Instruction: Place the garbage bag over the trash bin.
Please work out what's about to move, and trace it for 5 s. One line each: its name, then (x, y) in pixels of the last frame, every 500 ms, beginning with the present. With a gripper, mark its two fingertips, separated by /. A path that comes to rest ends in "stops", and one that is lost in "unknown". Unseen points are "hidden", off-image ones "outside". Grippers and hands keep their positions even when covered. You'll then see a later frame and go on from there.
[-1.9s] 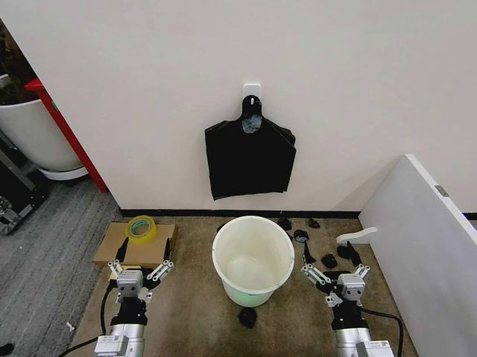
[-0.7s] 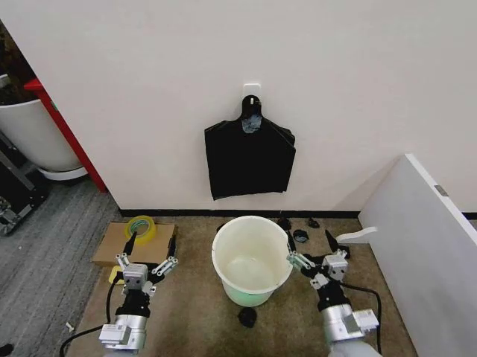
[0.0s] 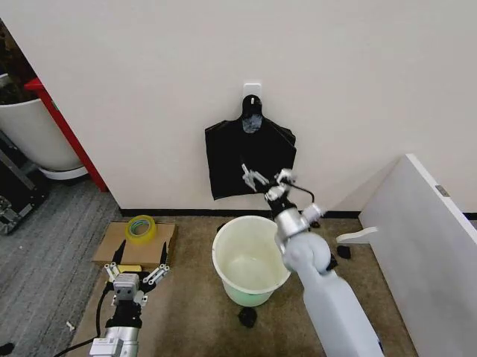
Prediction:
black garbage bag: (250, 155) (250, 155) (250, 155) (250, 154) (250, 154) (251, 156) (251, 166) (251, 188) (251, 212) (250, 221) (250, 220)
robot's left gripper: (126, 242)/(164, 244) (125, 244)/(163, 245) (123, 241)/(161, 242) (123, 240)/(161, 240) (125, 240)/(162, 240) (130, 243)/(167, 242) (132, 243)/(168, 243) (133, 243)/(169, 243) (134, 243)/(169, 243) (159, 221)/(195, 230) (211, 207)/(240, 233)
robot's right gripper: (265, 165)/(244, 163) (259, 133)/(238, 127) (254, 125)/(242, 122) (253, 124)/(253, 124) (249, 149)/(249, 149) (251, 185)/(251, 185) (252, 227)/(252, 227) (252, 253)/(252, 253) (251, 261)/(251, 261) (252, 255)/(252, 255) (248, 256)/(248, 256)

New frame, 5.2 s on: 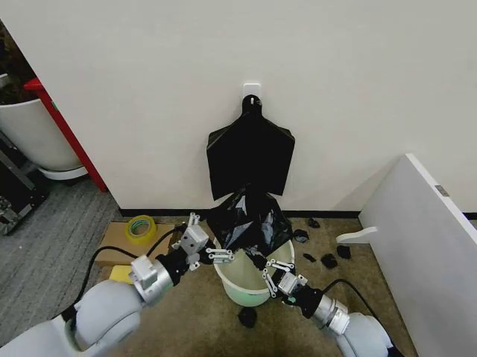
black garbage bag: (250, 219) (249, 217) (249, 215) (248, 215) (240, 226) (239, 227) (240, 227) (244, 224) (250, 213) (256, 204) (261, 213)
robot's left gripper: (218, 209)/(244, 235) (227, 212)/(244, 229) (240, 219)/(244, 223) (238, 211)/(239, 211) (231, 221)/(231, 221) (235, 223)/(235, 223) (237, 224)/(237, 224) (238, 225)/(238, 225) (243, 208)/(243, 209) (255, 197)/(255, 198) (249, 199)/(249, 199)
robot's right gripper: (248, 254)/(248, 255) (248, 253)/(248, 253) (249, 250)/(249, 250) (255, 252)/(252, 256) (263, 243)/(246, 262) (278, 235)/(252, 250) (265, 233)/(251, 242) (265, 237)/(265, 237) (275, 197)/(275, 197) (292, 197)/(292, 197) (300, 196)/(300, 196)

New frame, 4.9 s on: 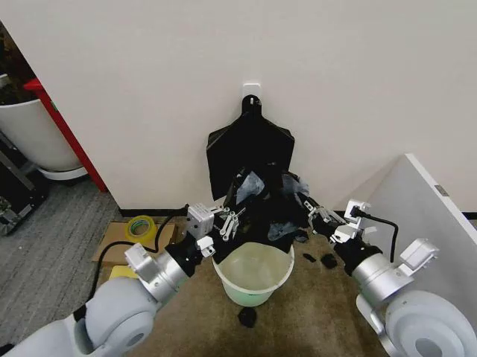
black garbage bag: (260, 209) (263, 228) (253, 246) (255, 256) (255, 270) (255, 279) (252, 273) (252, 279) (256, 283) (247, 279) (242, 277)
robot's left gripper: (250, 196)/(250, 196) (237, 224)/(237, 225) (226, 232)/(226, 232) (224, 253)/(224, 253) (215, 283)/(215, 283) (212, 290)/(212, 290) (205, 275)/(205, 275) (202, 277)/(208, 280) (198, 286)/(221, 298) (176, 268)/(203, 282) (183, 253)/(207, 271)
robot's right gripper: (300, 194)/(300, 194) (291, 210)/(291, 210) (286, 236)/(286, 236) (296, 251)/(296, 251) (300, 271)/(300, 271) (303, 285)/(303, 285) (300, 283)/(299, 283) (302, 290)/(292, 289) (316, 290)/(289, 290) (314, 287)/(283, 286) (312, 285)/(280, 284)

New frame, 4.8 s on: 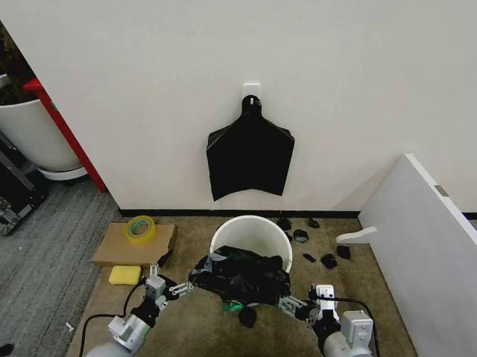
black garbage bag: (242, 277) (243, 277) (243, 277) (243, 277) (243, 277) (244, 276) (244, 275) (243, 271) (237, 260) (233, 256) (229, 255)
white and green trash bin: (251, 260) (251, 260) (251, 260) (251, 260) (251, 259) (252, 259) (254, 258) (257, 255) (260, 249) (258, 253) (255, 255)
robot's left gripper: (172, 253)/(198, 266) (196, 260)/(215, 287) (154, 237)/(182, 252) (125, 258)/(158, 258) (127, 267)/(161, 265) (128, 266)/(162, 264) (130, 265)/(164, 264) (134, 265)/(168, 264) (141, 260)/(174, 259) stops
robot's right gripper: (312, 286)/(280, 285) (311, 283)/(280, 283) (309, 242)/(280, 247) (287, 219)/(268, 235) (272, 214)/(258, 230) (267, 221)/(260, 228) (263, 227)/(263, 228) (276, 223)/(276, 223) (287, 227)/(287, 227) (290, 243)/(289, 243) (287, 248)/(287, 248)

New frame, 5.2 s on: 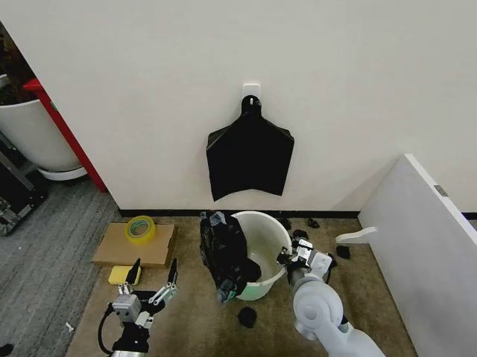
robot's left gripper: (139, 261)/(173, 261) (141, 263)/(175, 262) (146, 266)/(179, 266) (148, 268)/(181, 269) (149, 267)/(182, 268) (160, 259)/(192, 261) (173, 246)/(203, 248) (182, 243)/(211, 243) (193, 247)/(220, 245) (202, 250)/(227, 243) (202, 249)/(227, 242)
robot's right gripper: (283, 249)/(283, 248) (291, 244)/(280, 241) (270, 227)/(241, 237) (241, 239)/(218, 249) (236, 241)/(229, 244) (243, 237)/(243, 237) (249, 238)/(249, 238) (244, 238)/(244, 238) (238, 238)/(238, 238) stops

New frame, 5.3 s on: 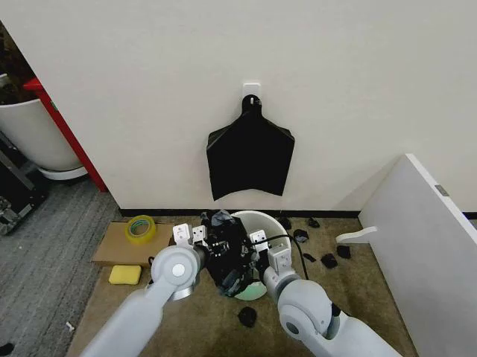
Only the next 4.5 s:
black garbage bag: (230, 251) (230, 251) (226, 253) (225, 242) (236, 247) (238, 250) (234, 250) (231, 251) (232, 256) (234, 262)
white and green trash bin: (251, 255) (251, 255) (246, 254) (236, 247) (233, 252) (229, 252) (228, 250) (229, 250) (231, 255) (234, 261)
robot's left gripper: (207, 250)/(227, 245) (213, 248)/(220, 247) (212, 252)/(212, 252) (202, 246)/(202, 246) (200, 255)/(200, 255) (190, 254)/(190, 253) (196, 250)/(196, 250) (192, 249)/(192, 249) (193, 245)/(194, 245) (197, 248)/(197, 248)
robot's right gripper: (241, 236)/(241, 236) (242, 236)/(242, 236) (242, 237)/(242, 237) (254, 221)/(254, 221) (282, 212)/(282, 212) (298, 222)/(298, 222) (281, 221)/(272, 226) (278, 209)/(262, 236) (265, 215)/(257, 248) (252, 225)/(256, 253)

